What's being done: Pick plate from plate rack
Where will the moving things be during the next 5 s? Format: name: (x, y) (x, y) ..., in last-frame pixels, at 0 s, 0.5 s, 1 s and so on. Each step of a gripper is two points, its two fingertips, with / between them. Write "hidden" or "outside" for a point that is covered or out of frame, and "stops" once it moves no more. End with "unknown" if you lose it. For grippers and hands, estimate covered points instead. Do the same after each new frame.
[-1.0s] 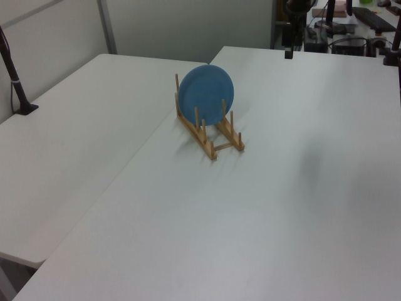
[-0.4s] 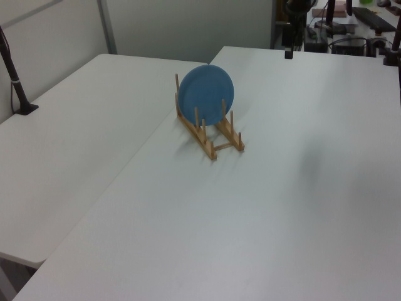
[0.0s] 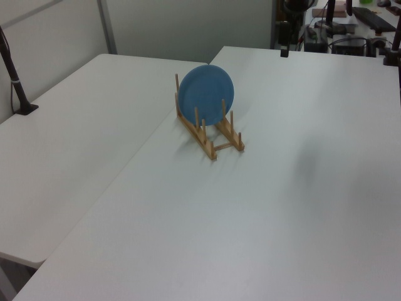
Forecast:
blue plate: (206, 95) (206, 95) (206, 95) (206, 95) (202, 92) (199, 85) (201, 67) (210, 73) (241, 95) (287, 122) (306, 144)
gripper: (293, 45)/(284, 57) (262, 39)/(251, 50) (234, 52)/(224, 66) (226, 64)/(218, 76) (221, 68)/(218, 73) (220, 66)/(219, 67) (222, 43)/(221, 44) (233, 53)/(232, 54) (254, 72)/(253, 73) (283, 96)/(284, 97) (292, 125)/(293, 125)

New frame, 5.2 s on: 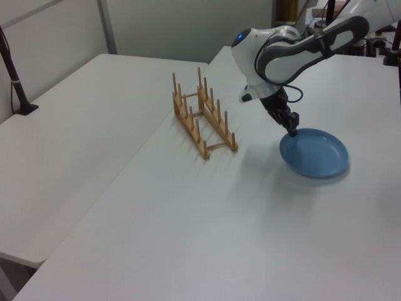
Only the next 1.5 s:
gripper: (294, 134)/(295, 134) (291, 133)/(297, 136) (279, 104)/(289, 115) (289, 59)/(284, 75)

